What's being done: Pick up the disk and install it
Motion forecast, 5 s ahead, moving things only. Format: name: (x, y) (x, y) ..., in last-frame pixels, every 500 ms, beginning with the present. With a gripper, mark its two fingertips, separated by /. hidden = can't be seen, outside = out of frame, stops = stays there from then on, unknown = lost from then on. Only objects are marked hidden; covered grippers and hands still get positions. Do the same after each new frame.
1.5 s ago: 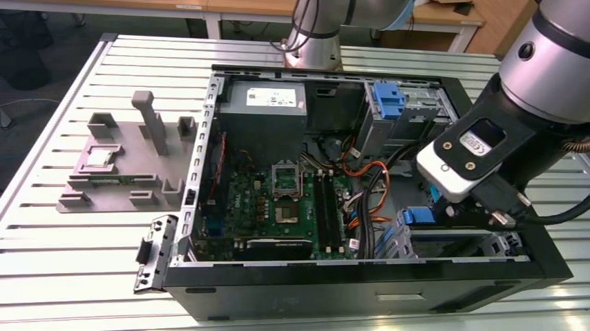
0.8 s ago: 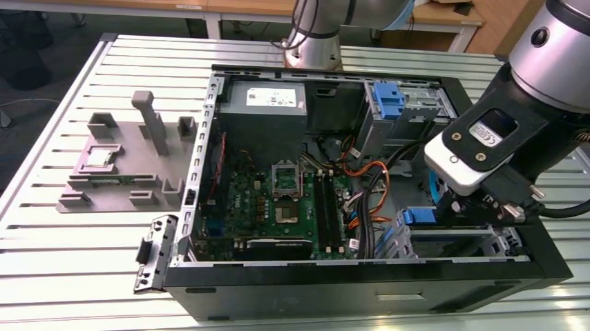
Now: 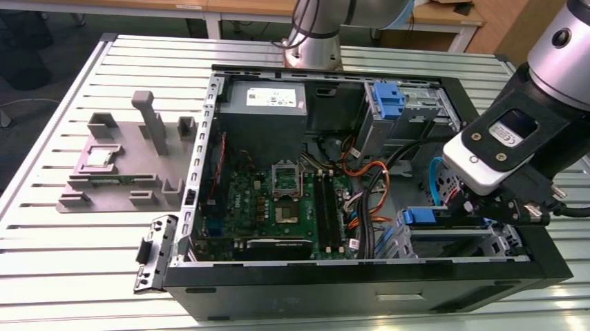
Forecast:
black power cable connector: (454, 208) (458, 206) (462, 204) (465, 203) (466, 201) (468, 200) (469, 200) (469, 199) (471, 199) (473, 197) (475, 196)
gripper: (460, 211)/(460, 211) (465, 210)/(465, 210) (468, 208)/(468, 207) (471, 205)/(471, 205) (473, 203)/(473, 203) (474, 202)/(474, 202) (473, 202)/(473, 202) (473, 202)/(473, 202) (474, 202)/(474, 202) stops

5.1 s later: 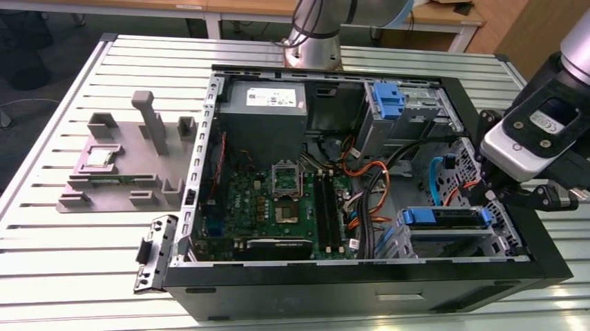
black power cable connector: (476, 196) (476, 194) (478, 192) (480, 191) (483, 191) (485, 190) (486, 190) (491, 190) (495, 189) stops
gripper: (479, 201)/(478, 201) (480, 197)/(480, 196) (479, 195)/(479, 195) (481, 194)/(481, 194) (486, 194)/(486, 193) (488, 193)/(488, 193) (489, 194)/(489, 193) (493, 194)/(493, 193) (498, 193)/(498, 193) stops

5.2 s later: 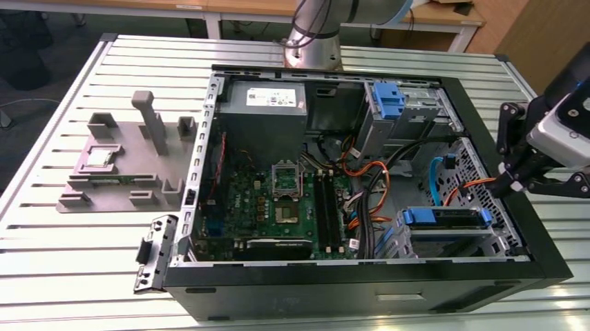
gripper: (501, 193)/(501, 193) (504, 190)/(503, 190) (502, 187)/(502, 187) (501, 185)/(501, 185) (502, 185)/(501, 185) (500, 183)/(500, 183) (499, 181)/(499, 181) stops

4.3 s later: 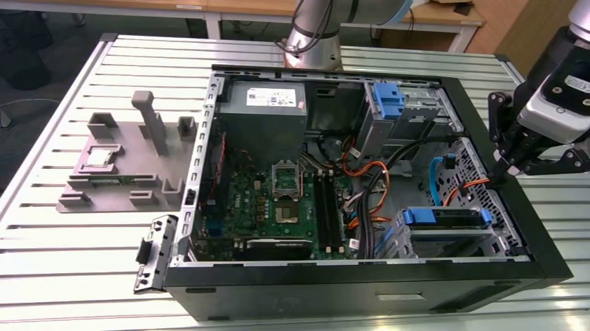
gripper: (499, 180)/(499, 180) (499, 180)/(499, 179) (506, 181)/(498, 173) (507, 181)/(499, 173) (507, 182)/(499, 174) (505, 184)/(496, 176) (506, 185)/(497, 177) (506, 183)/(497, 175) (505, 180)/(496, 172) (507, 180)/(497, 172) (512, 185)/(493, 170)

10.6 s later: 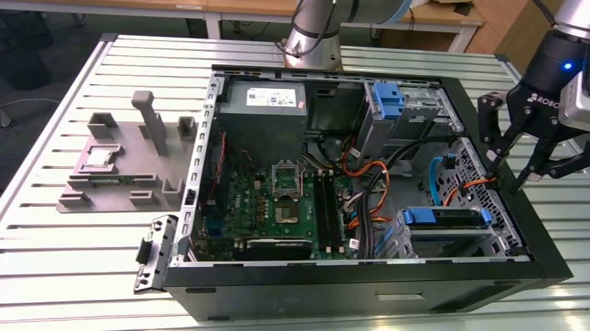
gripper: (516, 190)/(494, 178) (517, 190)/(494, 178) (517, 191)/(494, 179) (517, 191)/(494, 179) (516, 189)/(494, 178) (518, 188)/(495, 176) (517, 188)/(495, 177) (511, 185)/(501, 180) (509, 184)/(503, 181) (507, 184)/(501, 181) (501, 183)/(495, 180)

